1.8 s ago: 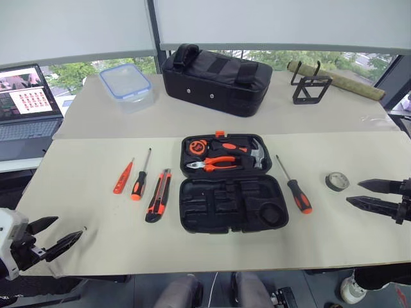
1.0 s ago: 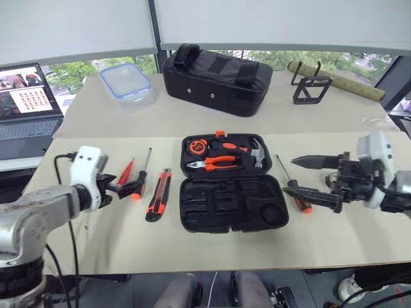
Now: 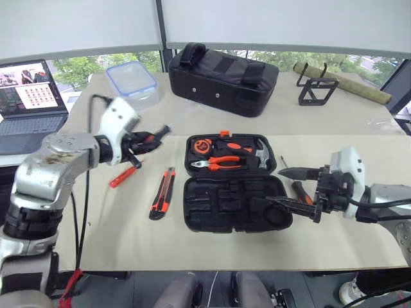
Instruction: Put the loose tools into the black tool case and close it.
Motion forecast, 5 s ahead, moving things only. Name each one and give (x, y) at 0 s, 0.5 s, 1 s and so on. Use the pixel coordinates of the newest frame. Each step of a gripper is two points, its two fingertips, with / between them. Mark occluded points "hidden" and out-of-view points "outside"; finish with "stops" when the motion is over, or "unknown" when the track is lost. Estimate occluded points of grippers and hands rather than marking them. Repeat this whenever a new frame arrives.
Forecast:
black and orange flathead screwdriver: (158, 135) (183, 153) (208, 171) (219, 178) (219, 179) (215, 179) stops
black and orange Phillips screwdriver: (301, 192) (301, 192) (302, 192) (302, 192) (302, 192) (299, 191) (275, 182) (250, 181) (245, 185) stops
black tool case with orange latch: (234, 184) (233, 182) (232, 179) (232, 178) (232, 178) (229, 178) stops
left gripper: (154, 134)/(161, 142) (178, 151)/(181, 158) (201, 168)/(201, 174) (213, 174)/(211, 179) (218, 173)/(215, 178) (206, 169)/(206, 188) (192, 173)/(189, 202) (186, 177)/(182, 207) (186, 173)/(183, 202) (185, 170)/(183, 200) (170, 171)/(172, 198)
right gripper: (277, 172)/(265, 198) (285, 175)/(270, 199) (292, 177)/(275, 201) (304, 178)/(284, 197) (320, 178)/(295, 189) (307, 189)/(291, 196) (281, 181)/(275, 190) (256, 177)/(255, 186) (245, 173)/(243, 188) (237, 174)/(236, 189) (235, 180)/(235, 187)

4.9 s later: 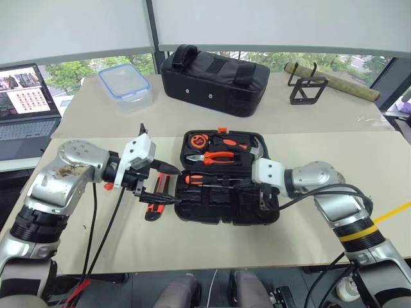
orange voltage tester pen: (121, 176) (124, 174) (140, 177) (163, 183) (187, 188) (196, 189) (199, 184) (207, 188) stops
left gripper: (182, 173)/(181, 201) (122, 165)/(133, 185) (119, 167)/(132, 182) (154, 176)/(161, 186) (189, 184)/(189, 191) (200, 185)/(199, 192) (204, 180)/(202, 186) (211, 184)/(209, 190) (213, 188)/(211, 193) (213, 185)/(212, 190) (213, 182)/(212, 185)
right gripper: (234, 184)/(234, 187) (242, 165)/(238, 187) (250, 161)/(243, 191) (256, 168)/(248, 196) (262, 175)/(252, 202) (266, 175)/(254, 201) (268, 173)/(254, 198) (268, 171)/(254, 197) stops

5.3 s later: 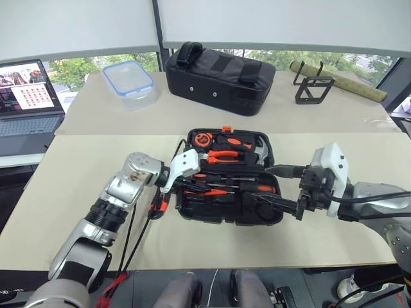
orange and black utility knife: (161, 193) (161, 193) (161, 193) (161, 193) (161, 193) (151, 187) (160, 181) (197, 197) (218, 206) (220, 207) (221, 208)
left gripper: (211, 188)/(209, 191) (207, 187)/(206, 189) (207, 188)/(205, 191) (143, 177)/(158, 188) (151, 184)/(170, 188) (148, 182)/(162, 187) (159, 175)/(166, 185) (197, 190)/(197, 201) (218, 199)/(215, 211) (215, 200)/(214, 211) (212, 202)/(212, 211)
right gripper: (265, 169)/(251, 194) (264, 171)/(251, 196) (259, 170)/(247, 194) (252, 165)/(246, 193) (246, 167)/(240, 197) (250, 171)/(242, 200) (260, 182)/(250, 210) (266, 188)/(255, 215) (271, 190)/(258, 218) stops

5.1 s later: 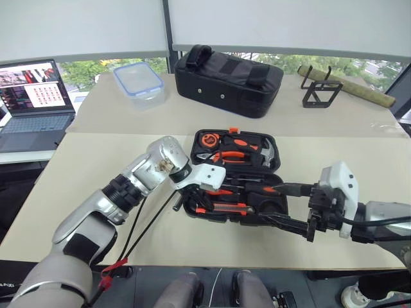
black and orange flathead screwdriver: (222, 178) (220, 178) (215, 178) (215, 178) (216, 178) (217, 179) (216, 182) (216, 182) (215, 188) (213, 197) (213, 197)
black and orange Phillips screwdriver: (254, 189) (252, 188) (248, 187) (248, 187) (249, 188) (251, 189) (250, 193) (250, 193) (250, 198) (249, 205) (249, 205)
orange voltage tester pen: (213, 191) (211, 191) (206, 191) (206, 191) (207, 191) (209, 192) (207, 194) (207, 194) (207, 201) (206, 212) (206, 212)
orange and black utility knife: (222, 208) (220, 208) (215, 207) (215, 207) (215, 207) (217, 209) (216, 212) (216, 212) (216, 220) (217, 232) (217, 232)
roll of black electrical tape: hidden (344, 184) (337, 180) (325, 177) (293, 186) (268, 210) (268, 218) (270, 218) (271, 222) (273, 228) (273, 228)
black tool case with orange latch: (236, 178) (235, 178) (229, 176) (228, 176) (229, 177) (231, 179) (232, 182) (233, 182) (231, 187) (230, 195) (230, 195)
left gripper: (212, 202)/(211, 210) (211, 185)/(211, 197) (204, 157)/(203, 187) (197, 163)/(198, 194) (195, 167)/(196, 199) (190, 172)/(192, 204) (186, 169)/(192, 199) (175, 172)/(176, 182) (180, 193)/(178, 197) (178, 201)/(177, 205) (180, 180)/(180, 184)
right gripper: (272, 187)/(258, 215) (312, 186)/(291, 205) (348, 173)/(325, 185) (320, 174)/(306, 182) (288, 185)/(283, 191) (267, 206)/(260, 220) (275, 198)/(267, 230) (288, 179)/(283, 188) (282, 191)/(281, 194) (280, 193)/(279, 196) (273, 175)/(273, 179)

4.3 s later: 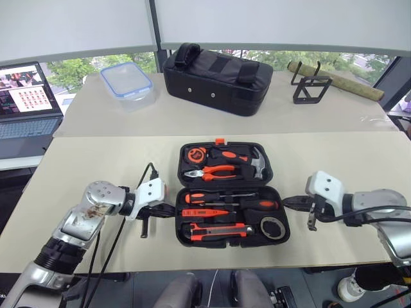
black and orange flathead screwdriver: (213, 197) (213, 197) (213, 197) (213, 195) (213, 169) (212, 170) hidden hidden hidden hidden hidden
black and orange Phillips screwdriver: (249, 205) (249, 205) (249, 205) (250, 202) (247, 175) (245, 175) hidden hidden hidden hidden hidden
orange voltage tester pen: (206, 212) (206, 212) (206, 212) (207, 210) (207, 182) (206, 182) hidden hidden hidden hidden hidden
orange and black utility knife: (217, 232) (217, 232) (217, 232) (218, 229) (217, 198) (216, 197) hidden hidden hidden hidden hidden
roll of black electrical tape: (273, 228) (273, 228) (273, 228) (273, 225) (267, 195) (266, 192) hidden hidden hidden hidden hidden
black tool case with orange latch: (230, 195) (230, 195) (230, 195) (230, 192) (230, 158) (231, 165) (230, 183) (232, 185) (238, 184) (236, 185) (234, 187)
left gripper: (177, 210)/(176, 214) (179, 189)/(179, 192) (182, 168)/(181, 171) (183, 154)/(183, 157) (182, 126)/(182, 130) (179, 146)/(180, 151) (178, 166)/(181, 174) (190, 160)/(189, 165) (194, 157)/(193, 160) (231, 179)/(230, 182) (234, 184)/(233, 187)
right gripper: (283, 200)/(282, 203) (276, 182)/(275, 186) (269, 165)/(269, 168) (266, 151)/(266, 154) (271, 123)/(271, 127) (281, 139)/(276, 147) (280, 179)/(272, 190) (268, 207)/(266, 211) (281, 196)/(279, 199) (274, 194)/(272, 197) (258, 198)/(257, 200)

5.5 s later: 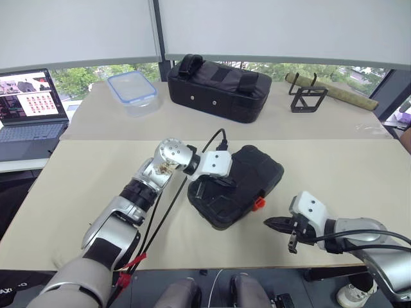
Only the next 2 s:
left gripper: (236, 184)/(235, 187) (239, 184)/(237, 187) (232, 182)/(231, 187) (210, 174)/(212, 184) (186, 176)/(184, 193)
right gripper: (265, 221)/(264, 223) (260, 210)/(259, 213) (264, 203)/(263, 208) (278, 200)/(274, 209) (292, 194)/(286, 211)

